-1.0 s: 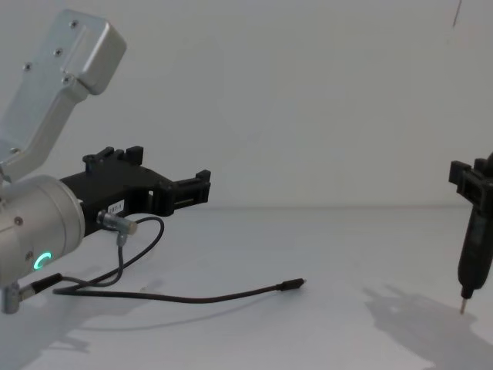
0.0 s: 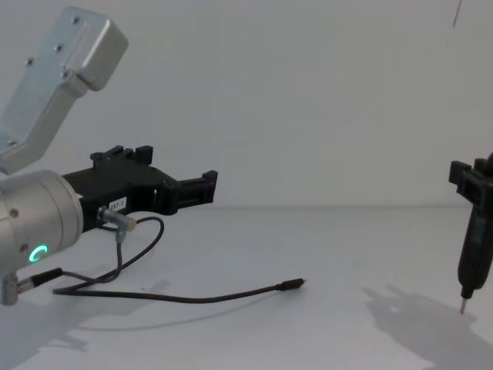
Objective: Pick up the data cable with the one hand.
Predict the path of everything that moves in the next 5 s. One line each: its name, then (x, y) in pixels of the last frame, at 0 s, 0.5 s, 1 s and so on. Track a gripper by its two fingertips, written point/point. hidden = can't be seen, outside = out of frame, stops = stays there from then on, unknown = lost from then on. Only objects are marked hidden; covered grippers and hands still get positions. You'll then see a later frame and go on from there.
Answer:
black data cable: (139, 264) (139, 264) (139, 264) (139, 264) (139, 266) (138, 263) (137, 258) (136, 253) (140, 234) (144, 214) (146, 201)
black voltage tester pen: (479, 234) (479, 234) (479, 234) (479, 234) (479, 234) (479, 234) (479, 234) (479, 234) (477, 221) (474, 209) (467, 172)
left gripper: (211, 180)/(146, 154) (222, 202)/(166, 171) (219, 281)/(178, 239) (209, 315)/(175, 267) (201, 316)/(177, 276) (198, 305)/(181, 277) (195, 293)/(185, 276) (193, 281)/(190, 274) (189, 239)/(186, 232) (185, 197)/(182, 189) (182, 169)/(179, 160)
right gripper: (457, 172)/(481, 168) (457, 172)/(481, 168) (457, 172)/(481, 168) (457, 172)/(481, 168) (457, 172)/(481, 168) (457, 172)/(481, 168) (457, 172)/(481, 168) (457, 172)/(481, 168) (454, 161)/(479, 157) (451, 150)/(477, 146) (445, 113)/(471, 110)

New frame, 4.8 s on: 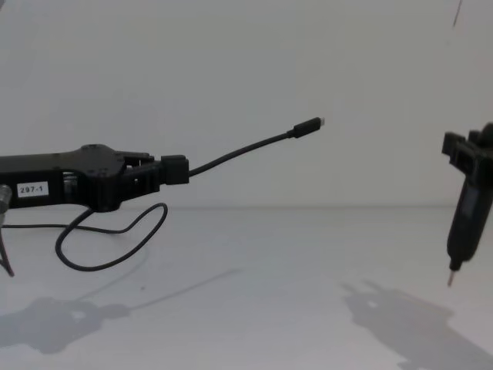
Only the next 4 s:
black voltage tester pen: (473, 202) (458, 128) (449, 76) (439, 46) (418, 30) (364, 39) (347, 39) (344, 33) (347, 28)
left gripper: (183, 172)/(180, 163) (181, 164)/(177, 155) (179, 160)/(176, 151) stops
right gripper: (450, 143)/(475, 140) (438, 67)/(465, 65) outside outside outside outside outside outside outside

